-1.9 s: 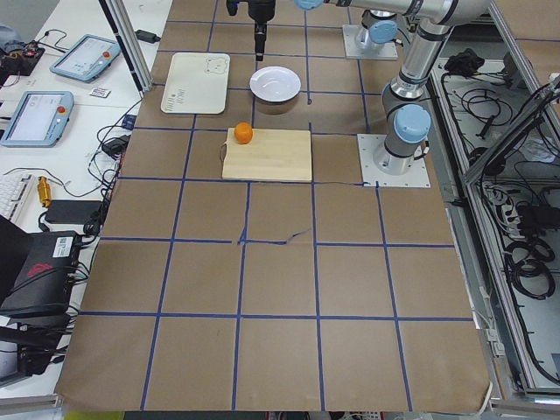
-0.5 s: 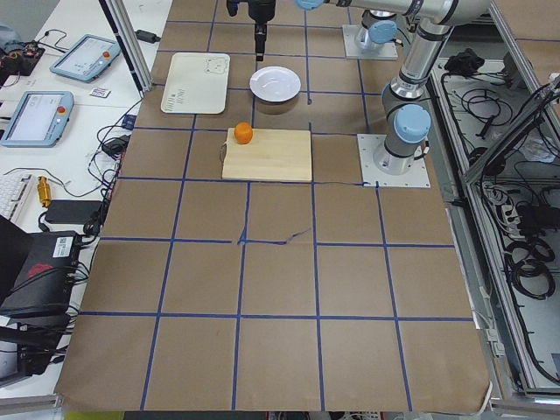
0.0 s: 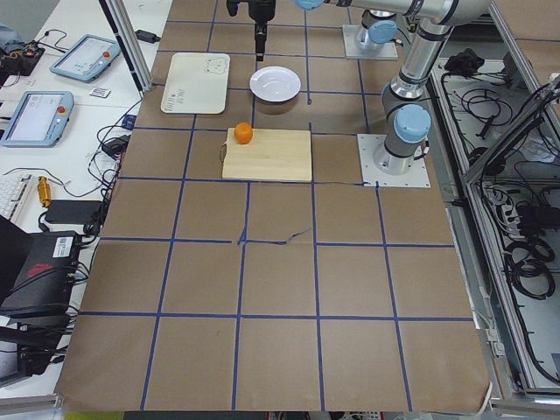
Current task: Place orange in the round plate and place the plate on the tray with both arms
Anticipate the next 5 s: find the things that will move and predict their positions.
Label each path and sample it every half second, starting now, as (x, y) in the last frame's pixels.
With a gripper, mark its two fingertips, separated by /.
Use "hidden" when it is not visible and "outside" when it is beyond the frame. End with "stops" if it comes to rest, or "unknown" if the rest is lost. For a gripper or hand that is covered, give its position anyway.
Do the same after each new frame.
orange: (243, 133) (243, 133) (243, 133) (243, 133) (244, 132) (244, 131) (250, 103) (261, 94) (271, 86) stops
robot's left gripper: (261, 63)/(262, 45) (258, 67)/(259, 50) (242, 100)/(244, 83) (239, 129)/(241, 114) (243, 142)/(245, 126) (244, 141)/(246, 129) (251, 114)/(252, 102) (270, 91)/(273, 80) (273, 94)/(275, 82) (263, 82)/(265, 66) (256, 44)/(259, 28)

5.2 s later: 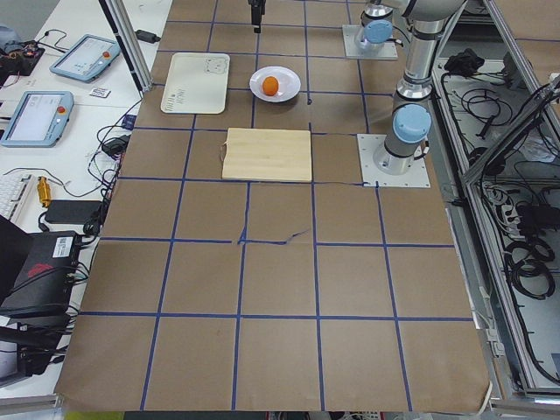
orange: (270, 86) (270, 86) (270, 86) (270, 86) (270, 86) (270, 86) (269, 86) (268, 85) (252, 81) (226, 74) (203, 69)
white round plate: (275, 84) (275, 84) (275, 84) (275, 84) (275, 84) (275, 84) (274, 84) (273, 83) (258, 79) (233, 72) (210, 67)
robot's left gripper: (258, 34)/(262, 18) (259, 45)/(263, 30) (254, 55)/(257, 37) (259, 60)/(260, 43) stops
robot's right gripper: (256, 16)/(260, 8) (259, 43)/(261, 38) (262, 59)/(263, 58) (266, 70)/(266, 71) (270, 76)/(270, 76) (271, 77)/(271, 78) (272, 79)/(271, 80) (272, 80)/(271, 81) (262, 75)/(262, 75) (237, 63)/(237, 63) (209, 64)/(209, 64)

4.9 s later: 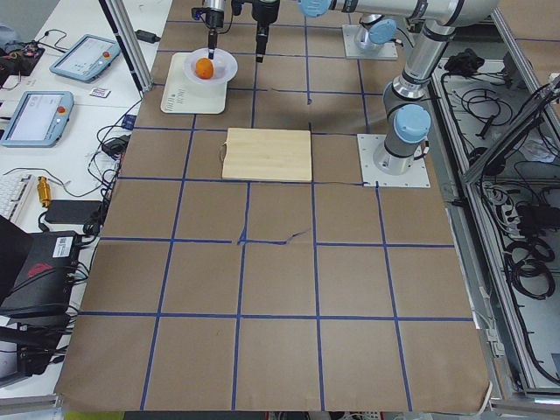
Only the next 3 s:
orange: (204, 68) (200, 76) (196, 82) stops
white round plate: (211, 66) (207, 74) (203, 81) stops
robot's right gripper: (211, 63)/(212, 63) (203, 72)/(203, 72) (204, 76)/(205, 76) (198, 64)/(201, 63) (211, 32)/(215, 26) (238, 3)/outside outside

